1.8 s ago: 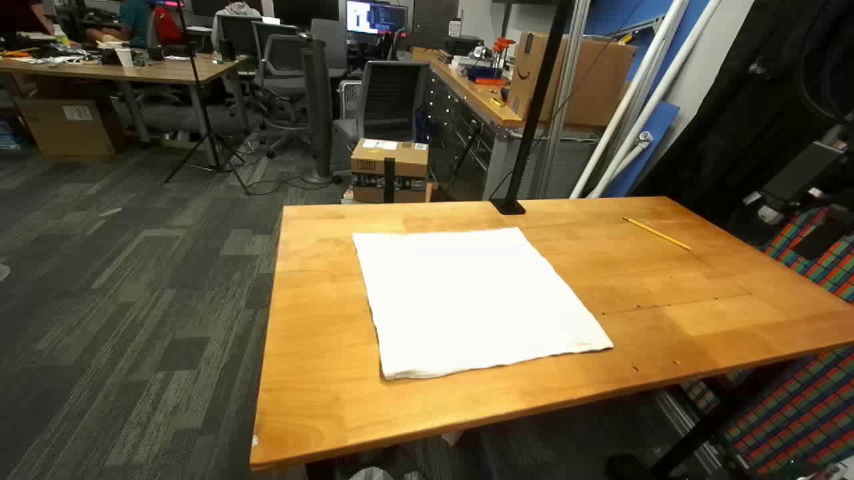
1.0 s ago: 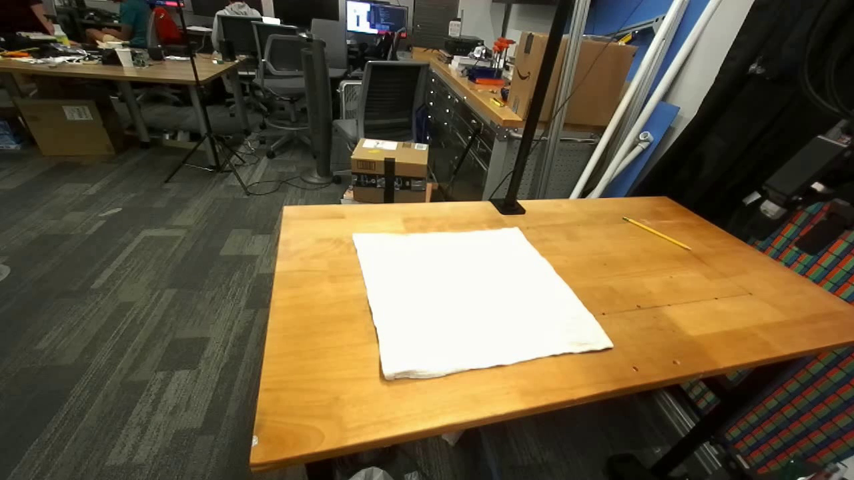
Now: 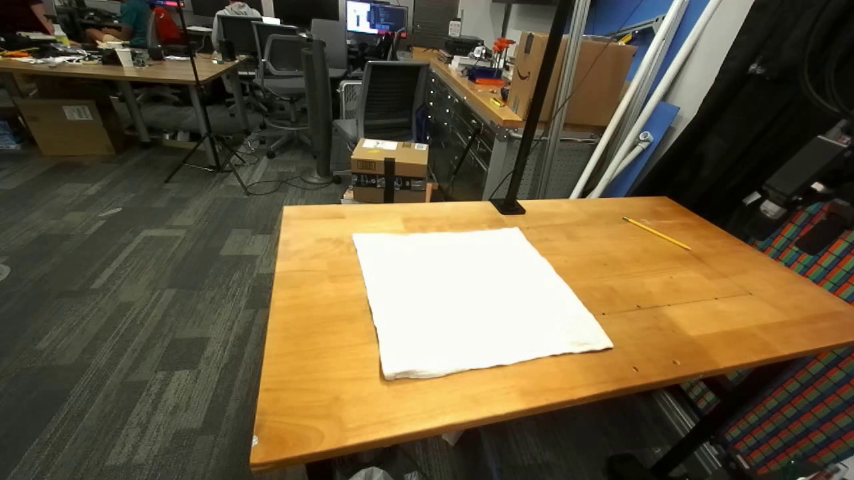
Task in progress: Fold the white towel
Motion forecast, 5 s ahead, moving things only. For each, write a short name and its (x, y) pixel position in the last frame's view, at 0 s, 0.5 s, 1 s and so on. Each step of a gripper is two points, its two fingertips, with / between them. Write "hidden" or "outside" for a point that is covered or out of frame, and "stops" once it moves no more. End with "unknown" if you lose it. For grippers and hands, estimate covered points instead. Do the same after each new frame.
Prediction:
gripper: (803, 249)/(757, 238) (803, 249)/(757, 238) (799, 253)/(752, 243) (717, 238)/(670, 235) (658, 219)/(612, 217) (661, 258)/(614, 256) (637, 273)/(590, 265) (629, 277)/(582, 265) (628, 306)/(579, 294) (625, 337)/(575, 325) (619, 340)/(579, 331)

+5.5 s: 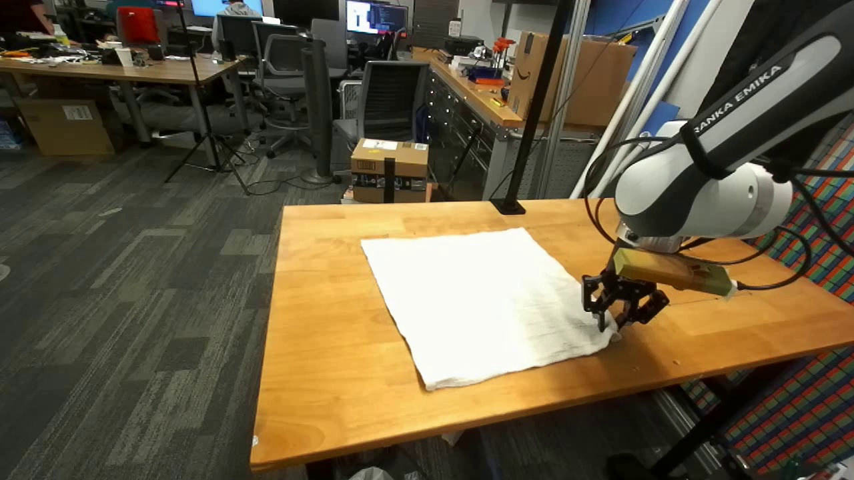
white towel: (484, 304) (484, 304) (478, 304) (468, 302) (459, 299) (451, 295) (444, 292) stops
gripper: (612, 334)/(599, 331) (608, 311)/(606, 311) (573, 280)/(571, 280) (519, 261)/(517, 261) (461, 236)/(459, 237) (424, 233)/(422, 233) (408, 234)/(406, 234) (391, 222)/(373, 225) (403, 201)/(358, 203) (445, 176)/(401, 173) (494, 175)/(453, 171)

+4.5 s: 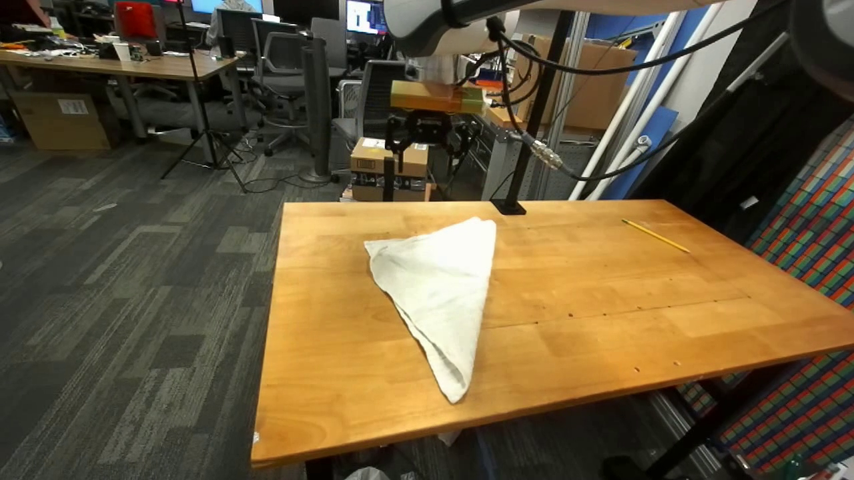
gripper: (448, 175)/(404, 172) (497, 175)/(456, 172) (529, 175)/(489, 173) (527, 173)/(488, 168) (517, 184)/(479, 179) (515, 201)/(479, 197) (512, 214)/(477, 210) (506, 221)/(470, 216) (505, 225)/(471, 220) (507, 228)/(473, 222) (505, 233)/(474, 228)

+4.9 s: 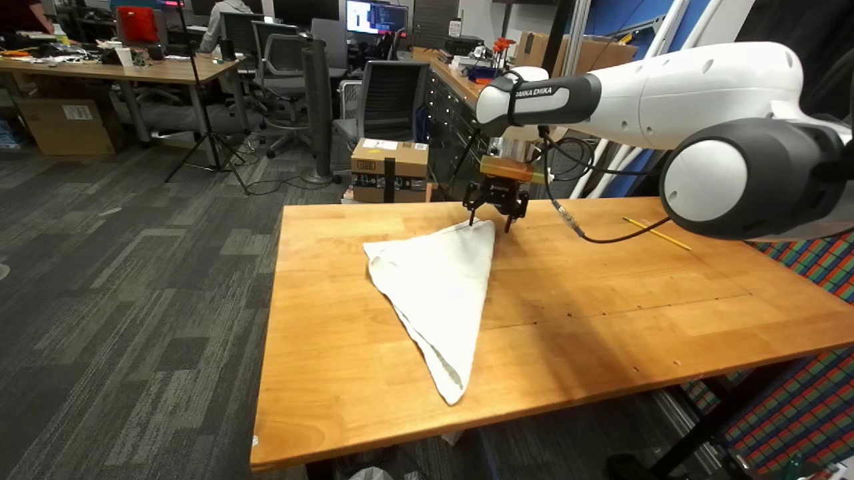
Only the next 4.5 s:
white towel: (440, 289) (440, 289) (441, 288) (450, 273) (454, 269) (455, 268) (456, 271) (458, 286) (466, 318) (472, 347)
gripper: (506, 232)/(473, 226) (495, 235)/(482, 233) (489, 223)/(488, 223) (487, 191)/(487, 191) (487, 180)/(487, 180) (499, 197)/(499, 197) (515, 210)/(514, 210) (519, 238)/(518, 238) (550, 322)/(549, 322) (603, 391)/(555, 391)

